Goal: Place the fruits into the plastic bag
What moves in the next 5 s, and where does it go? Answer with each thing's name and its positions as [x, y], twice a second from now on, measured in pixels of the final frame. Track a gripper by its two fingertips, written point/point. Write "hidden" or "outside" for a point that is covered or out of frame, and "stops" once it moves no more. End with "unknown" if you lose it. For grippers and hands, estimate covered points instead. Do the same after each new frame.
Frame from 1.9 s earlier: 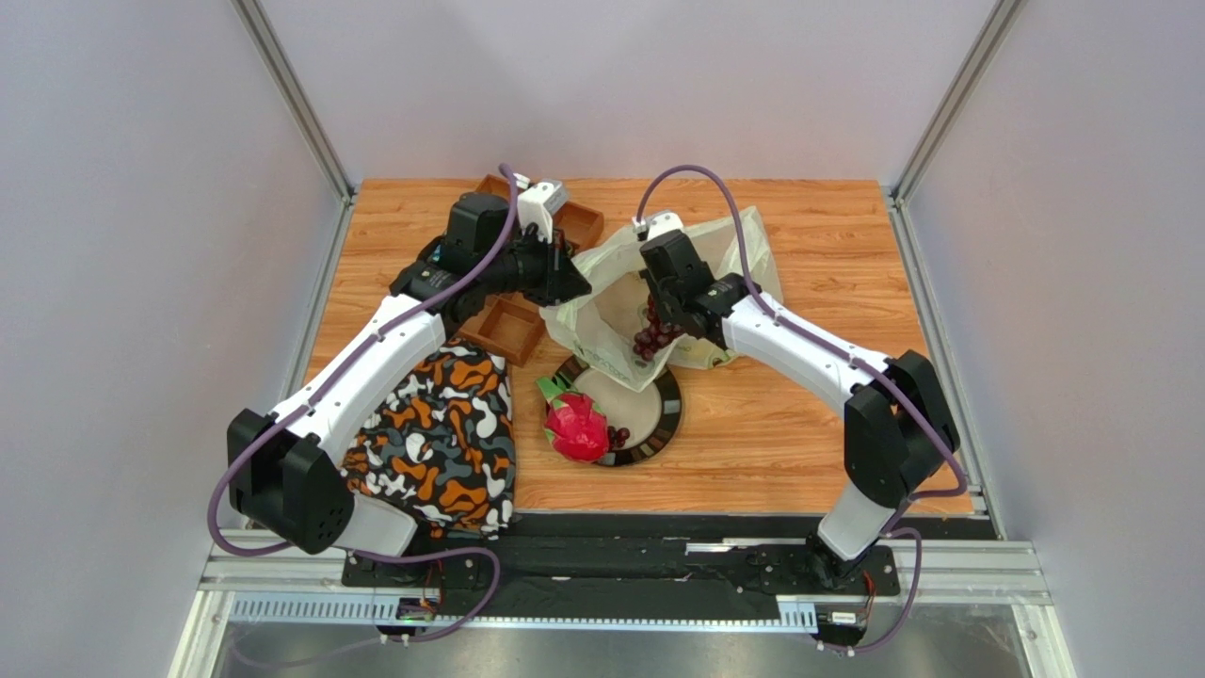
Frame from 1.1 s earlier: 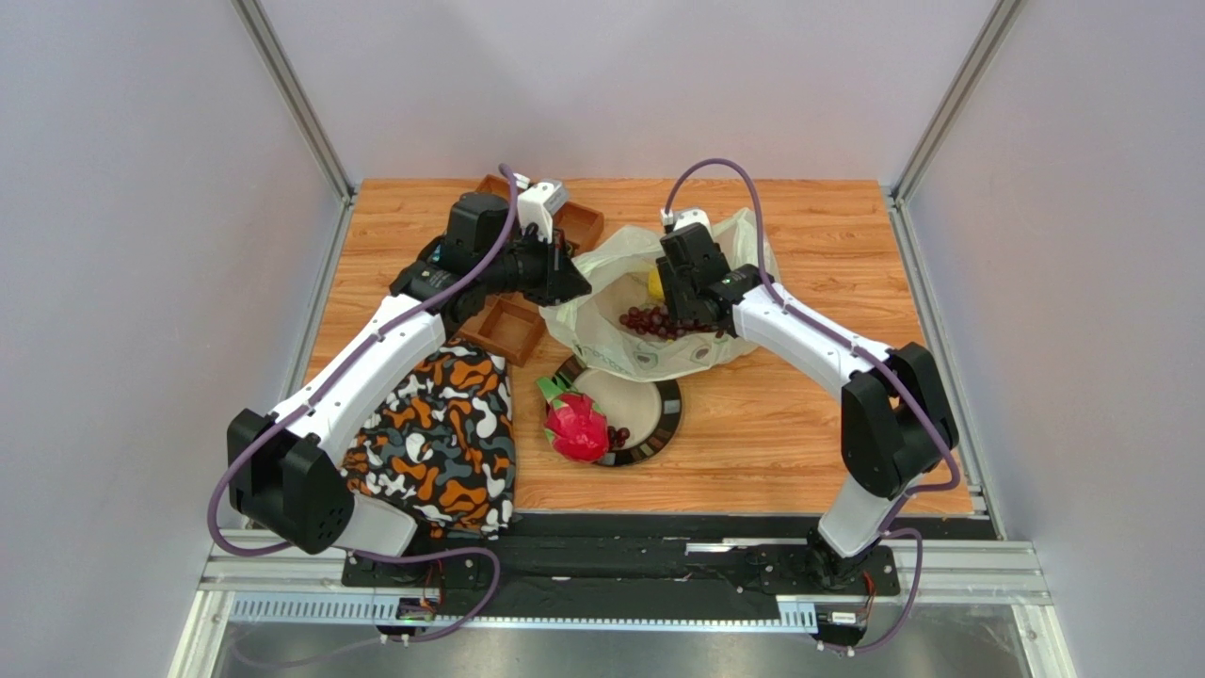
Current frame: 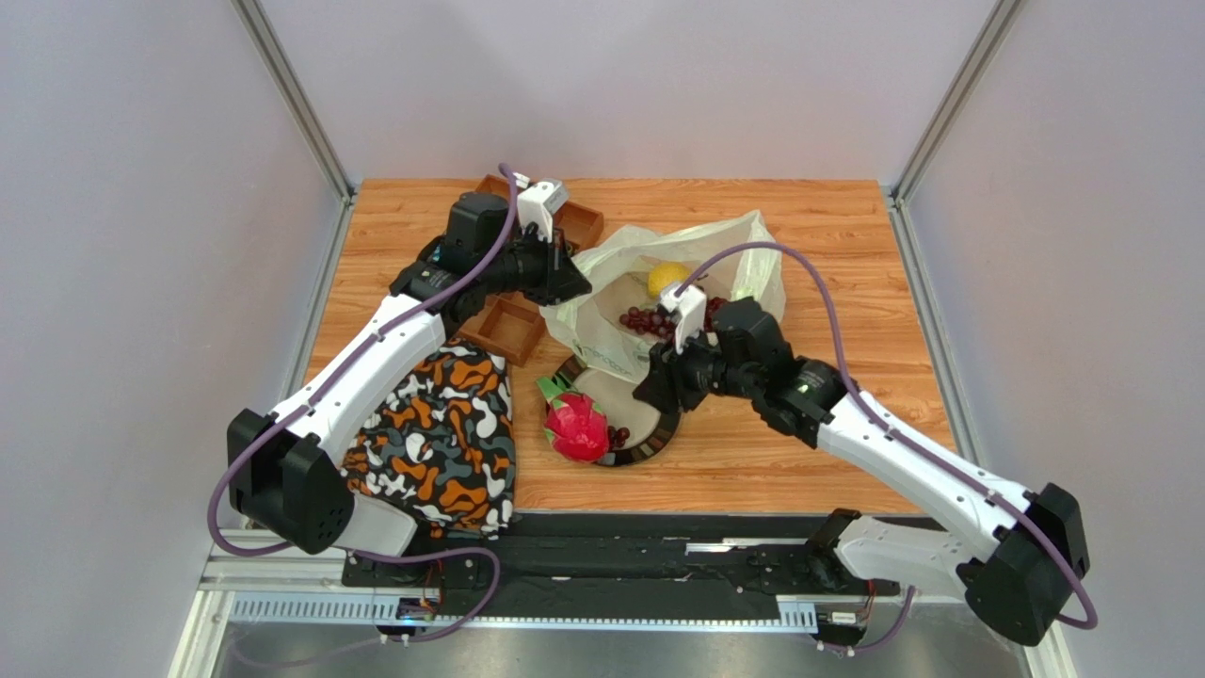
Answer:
small cluster of dark red grapes: [618, 437] [618, 437] [618, 437] [618, 437] hidden hidden hidden hidden [635, 407] stops
robot's right gripper: [633, 395]/[647, 381] [632, 442]/[645, 433] [624, 434]/[639, 426] [617, 436]/[632, 428] [613, 432]/[623, 426] [604, 441]/[627, 424] [602, 447]/[627, 429] [613, 431]/[624, 424] [645, 420]/[647, 420] [645, 409]/[658, 403] [641, 400]/[662, 392]

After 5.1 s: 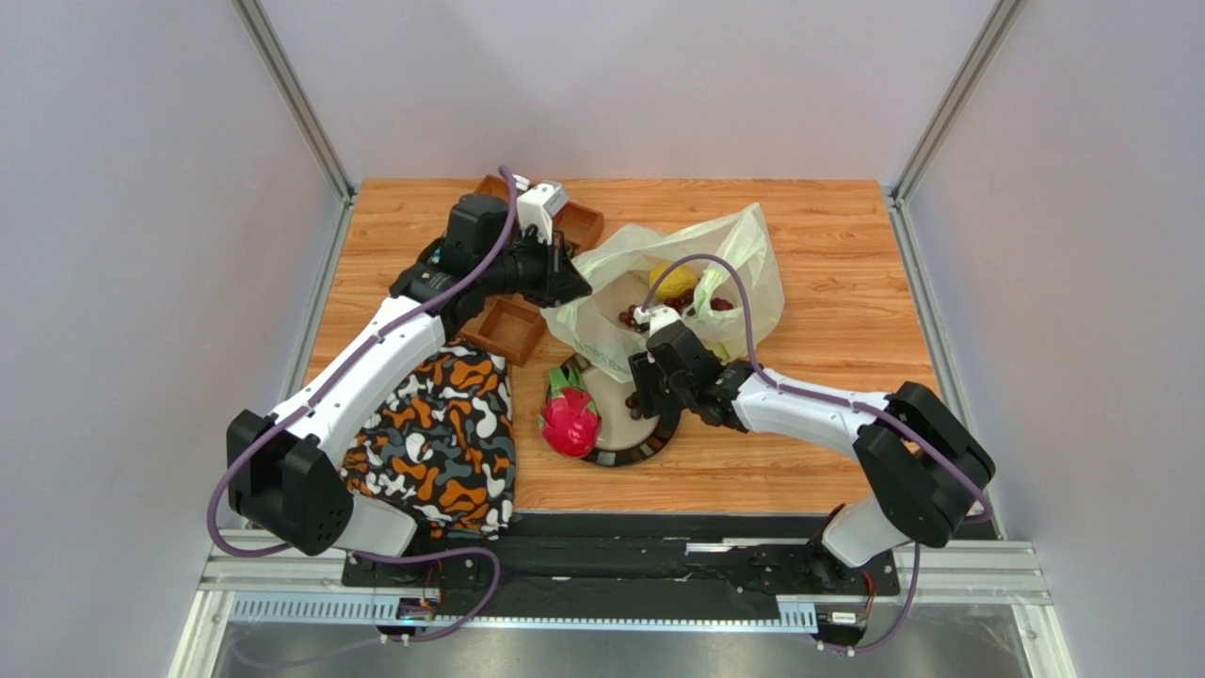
small cluster of dark red grapes: [635, 405] [634, 405] [624, 404] hidden hidden [663, 326] hidden hidden hidden [685, 316] [685, 316]
robot's right gripper: [638, 401]/[658, 394] [634, 401]/[643, 397] [634, 395]/[635, 395] [611, 372]/[611, 371] [613, 308]/[615, 307] [667, 303]/[668, 302] [672, 324]/[681, 321] [665, 333]/[688, 323] [640, 322]/[673, 309] [558, 434]/[580, 404] [516, 454]/[534, 422]

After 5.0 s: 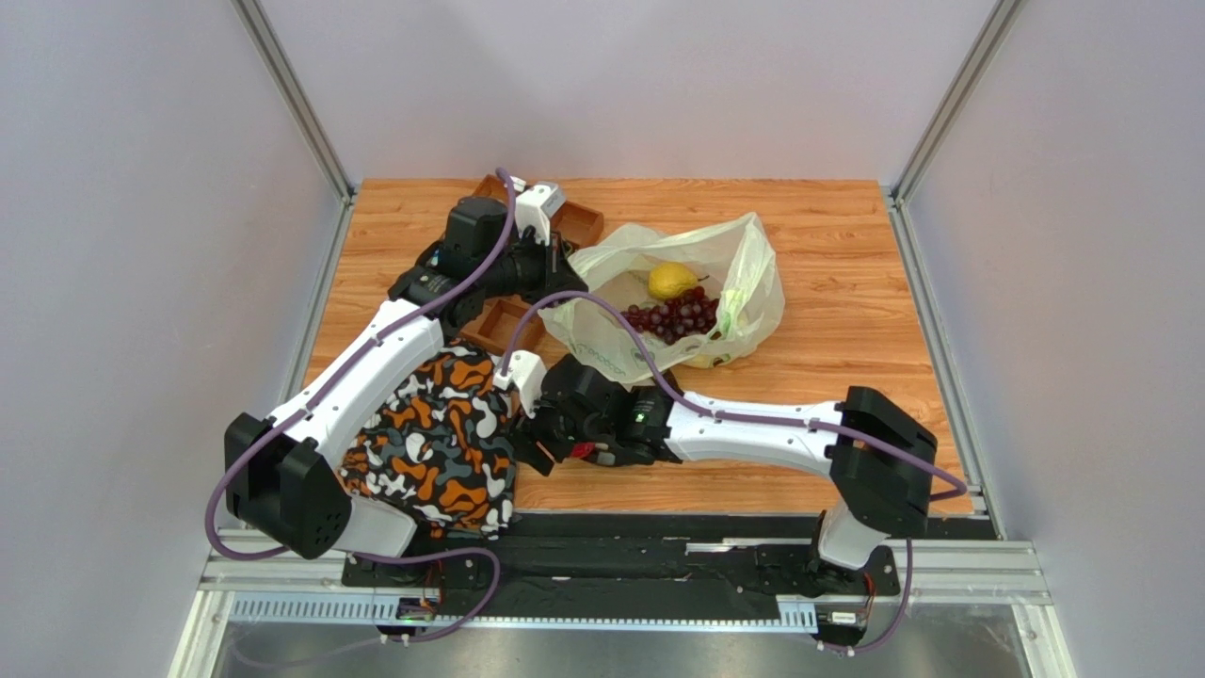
pink dragon fruit: [574, 422] [587, 407] [632, 393] [629, 400] [639, 401] [640, 401] [642, 397] hidden [645, 396] stops
robot's right gripper: [515, 455]/[532, 424] [540, 463]/[558, 433] [563, 449]/[586, 418] [585, 388]/[610, 360] [590, 386]/[612, 357] [599, 386]/[619, 359] [600, 381]/[610, 366] [595, 416]/[610, 389] [569, 425]/[589, 391] [571, 428]/[586, 391] [573, 415]/[586, 383]

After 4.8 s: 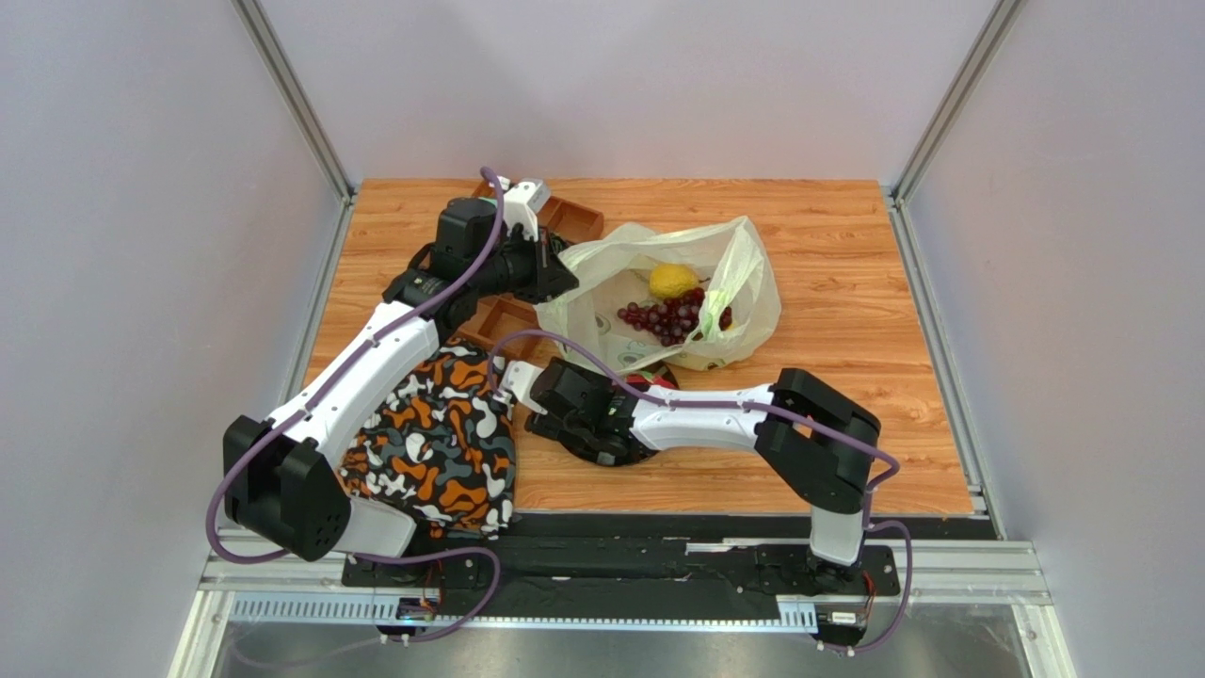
pink dragon fruit: [642, 395] [641, 397] [641, 396] [646, 389] [642, 394] [636, 403] [621, 370] [614, 328] [618, 305] [639, 331] [631, 301]
robot's left gripper: [577, 281]/[577, 281] [576, 281]/[576, 281] [575, 281]/[575, 281] [575, 281]/[575, 281] [573, 280]/[573, 280] [563, 278]/[563, 278] [562, 279]/[562, 279] [559, 280]/[559, 280] [561, 284]/[561, 284] [567, 283]/[567, 283] [552, 276]/[552, 276]
robot's right gripper: [569, 418]/[584, 383] [589, 417]/[598, 393] [599, 413]/[604, 397] [602, 405]/[603, 402] [599, 396]/[599, 396] [597, 390]/[597, 390] [589, 351]/[589, 351] [587, 293]/[587, 293] [595, 262]/[595, 262] [615, 310]/[615, 310] [596, 276]/[596, 276]

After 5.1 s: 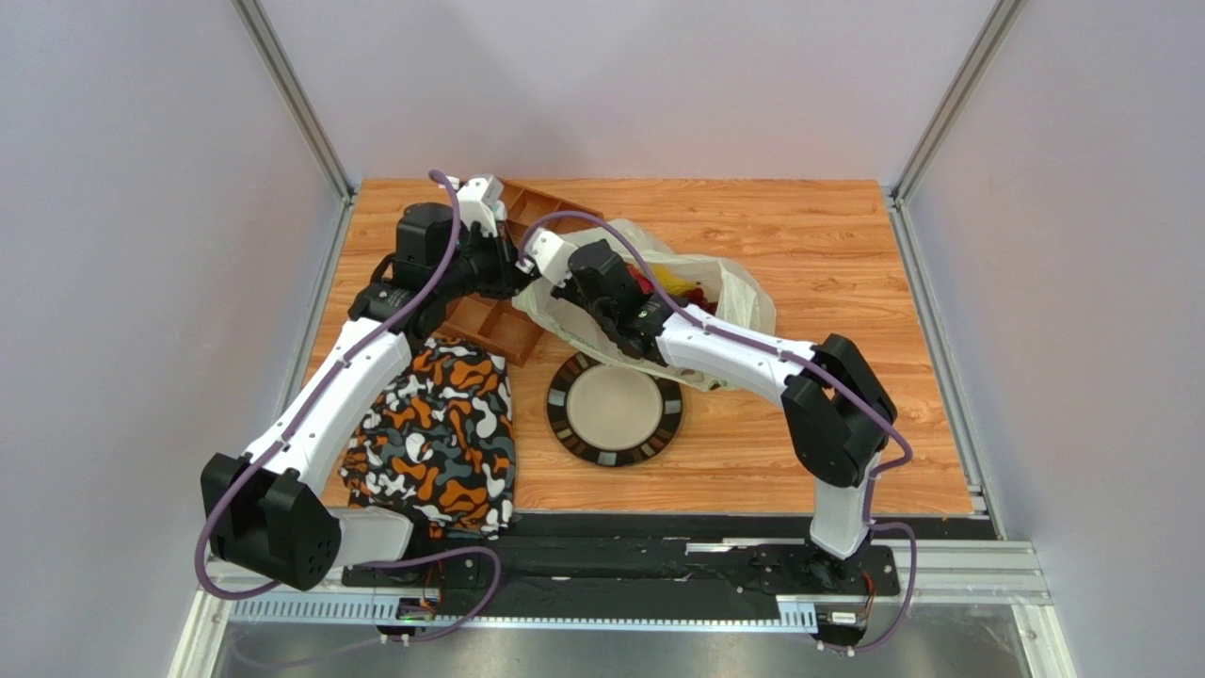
pale green plastic bag: [646, 307] [642, 309] [636, 305] [633, 307] [634, 307] [636, 306] [644, 297] [706, 268] [724, 306] [729, 325] [730, 337]
large bunch of dark red grapes: [676, 311] hidden hidden [655, 320] [657, 319] [656, 319] [653, 320] hidden hidden hidden [768, 350]
pink dragon fruit: [627, 290] [603, 296] [601, 294] [602, 295] [602, 296] [603, 296] [604, 296] hidden hidden hidden [693, 330]
yellow lemon: [670, 283] hidden hidden [661, 292] [661, 291] [662, 290] [659, 292] hidden hidden hidden [744, 326]
robot's left gripper: [543, 272]/[543, 272] [543, 271]/[543, 271] [559, 276]/[559, 276] [563, 277]/[563, 277] [564, 274]/[564, 274] [565, 273]/[565, 273] [575, 252]/[575, 252] [606, 194]/[606, 194] [634, 211]/[654, 220] [570, 193]/[611, 201] [471, 226]/[524, 232]
robot's right gripper: [593, 269]/[593, 269] [592, 285]/[614, 257] [605, 304]/[640, 266] [667, 319]/[713, 297] [678, 325]/[723, 310] [686, 335]/[731, 320] [697, 301]/[697, 301] [821, 168]/[821, 168] [811, 220]/[839, 223] [841, 223]/[899, 236] [844, 243]/[900, 254]

